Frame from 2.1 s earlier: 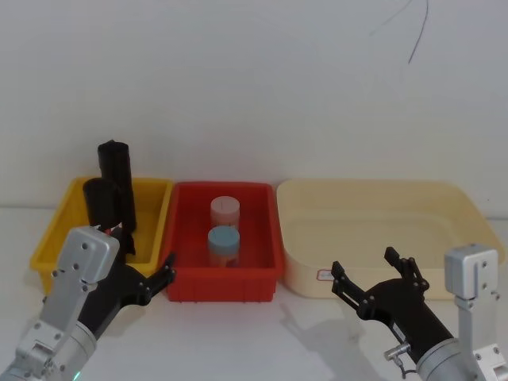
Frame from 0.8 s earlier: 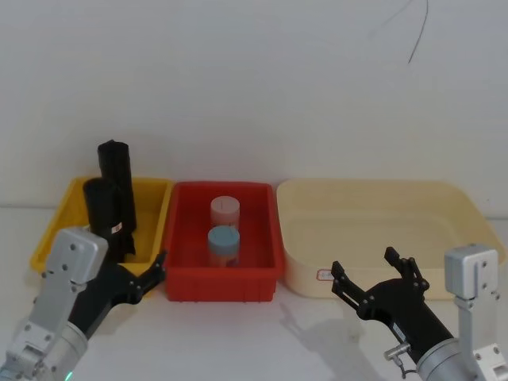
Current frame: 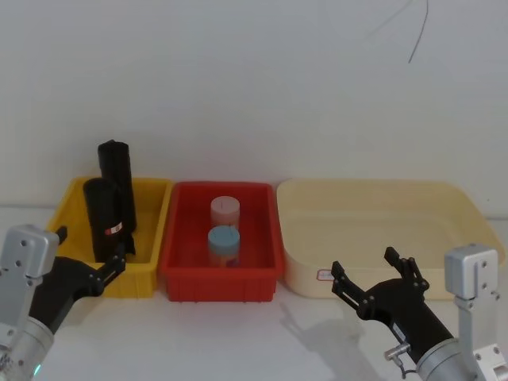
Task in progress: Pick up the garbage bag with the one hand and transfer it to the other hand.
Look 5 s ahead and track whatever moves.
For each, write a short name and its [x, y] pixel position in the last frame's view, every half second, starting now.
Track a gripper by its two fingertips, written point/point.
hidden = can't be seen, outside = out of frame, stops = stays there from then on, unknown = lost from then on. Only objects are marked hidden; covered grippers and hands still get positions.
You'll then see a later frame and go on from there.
black garbage bag roll: [106, 221] [106, 221] [106, 221] [106, 221] [106, 221] [106, 221] [107, 221] [112, 217] [134, 196] [180, 171] [216, 188]
robot's left gripper: [65, 227]/[119, 244] [62, 222]/[115, 237] [61, 216]/[112, 231] [66, 208]/[116, 223] [74, 202]/[122, 217] [77, 194]/[124, 207] [90, 192]/[124, 200] [97, 189]/[121, 194] [123, 153]/[145, 161] [180, 129]/[202, 140] [225, 151]/[245, 162]

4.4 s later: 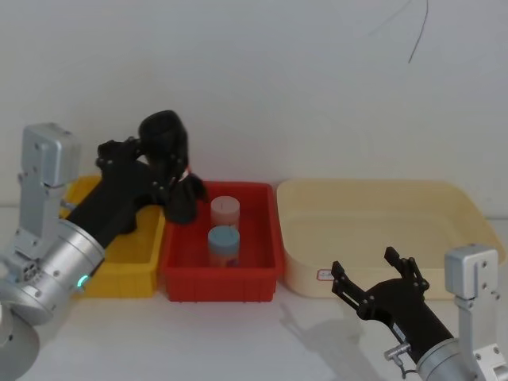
black garbage bag roll: [173, 167] [209, 185] [244, 202] [250, 202] [248, 200] stops
robot's left gripper: [166, 129]/[188, 140] [220, 146]/[240, 158] [242, 166]/[262, 177] [241, 163]/[261, 175] stops
robot's right gripper: [334, 268]/[385, 252] [334, 268]/[385, 252] [334, 268]/[385, 252] [334, 268]/[385, 252] [325, 272]/[374, 253] [296, 279]/[342, 251] [284, 274]/[329, 242] [272, 265]/[316, 232] [256, 260]/[298, 227] [242, 258]/[284, 225] [230, 254]/[272, 220]

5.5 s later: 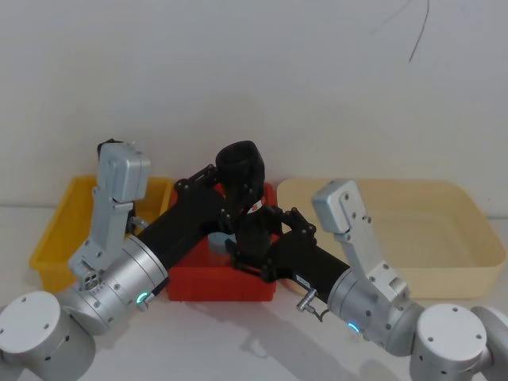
black garbage bag roll: [248, 198] [248, 198] [248, 198] [248, 198] [249, 196] [262, 188] [298, 187] [345, 204] [392, 222] [411, 229] [411, 229]
robot's left gripper: [239, 160]/[258, 172] [239, 160]/[258, 172] [239, 160]/[258, 172] [239, 160]/[258, 172] [239, 160]/[259, 172] [230, 155]/[269, 178] [226, 153]/[272, 181] [226, 153]/[272, 181] [226, 153]/[272, 181] [226, 153]/[272, 181] [206, 146]/[254, 172]
robot's right gripper: [227, 245]/[268, 212] [226, 233]/[268, 202] [220, 231]/[263, 203] [221, 230]/[246, 212] [225, 227]/[247, 211] [239, 217]/[261, 202] [282, 199]/[303, 187] [342, 185]/[364, 177] [392, 178]/[429, 169] [405, 146]/[456, 133] [365, 144]/[415, 126]

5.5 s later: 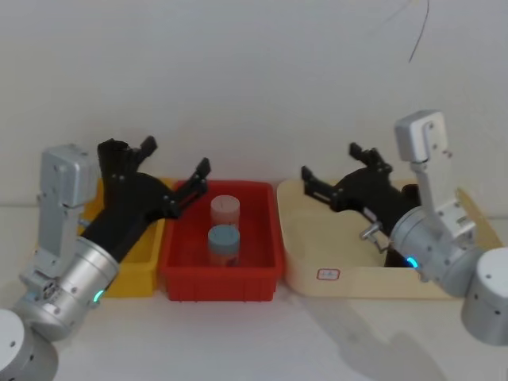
small jar with blue lid: [224, 248] [224, 248] [224, 248] [224, 248] [224, 248] [224, 248] [221, 246] [218, 243] [229, 234] [263, 216] [297, 198]
robot's left gripper: [153, 138]/[206, 161] [87, 145]/[145, 164] [19, 158]/[84, 172] outside/[59, 178] outside/[51, 179] stops
robot's right gripper: [300, 174]/[346, 150] [237, 214]/[276, 183] [206, 237]/[242, 205] [197, 235]/[231, 207] [197, 237]/[231, 209] [204, 241]/[237, 215] [206, 255]/[238, 230] [206, 249]/[228, 232] [204, 232]/[225, 216] [223, 195]/[246, 181] [275, 170]/[299, 158]

